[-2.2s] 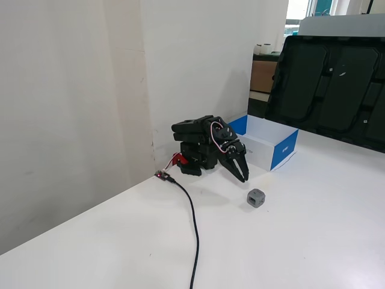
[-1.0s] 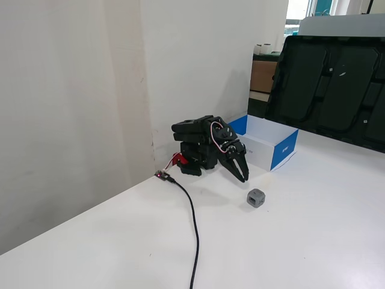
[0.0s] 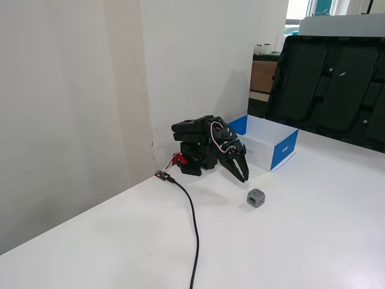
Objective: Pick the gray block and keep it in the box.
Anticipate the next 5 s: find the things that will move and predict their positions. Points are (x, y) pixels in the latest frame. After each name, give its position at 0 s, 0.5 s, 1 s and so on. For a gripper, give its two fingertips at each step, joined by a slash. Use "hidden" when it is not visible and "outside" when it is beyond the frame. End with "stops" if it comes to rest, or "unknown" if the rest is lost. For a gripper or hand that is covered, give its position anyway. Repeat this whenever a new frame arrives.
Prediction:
gray block: (256, 198) (256, 198) (256, 198) (256, 198) (256, 198) (256, 198) (256, 198) (255, 198) (255, 197) (261, 191) (269, 171)
gripper: (245, 183)/(245, 183) (245, 181)/(245, 181) (245, 176)/(245, 176) (246, 179)/(251, 179) (249, 184)/(259, 187) (250, 190)/(261, 195) (250, 193)/(263, 198) (251, 195)/(263, 201) (252, 198)/(261, 202) (257, 196)/(265, 199) (277, 170)/(287, 171)

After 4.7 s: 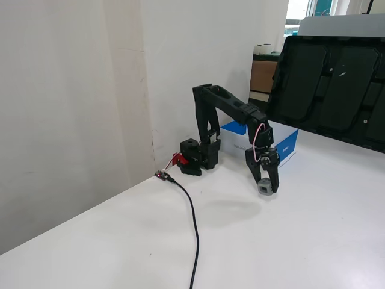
gray block: (266, 187) (271, 160) (276, 133) (271, 134) (261, 142) (256, 137) (256, 137) hidden (256, 137) stops
gripper: (264, 189)/(273, 192) (284, 155)/(295, 154) (281, 133)/(291, 130) (264, 122)/(271, 119) (258, 121)/(270, 116) (268, 134)/(270, 134) (272, 158)/(274, 158) (256, 177)/(256, 177) (249, 179)/(249, 179) (248, 179)/(248, 179) (243, 181)/(243, 181)

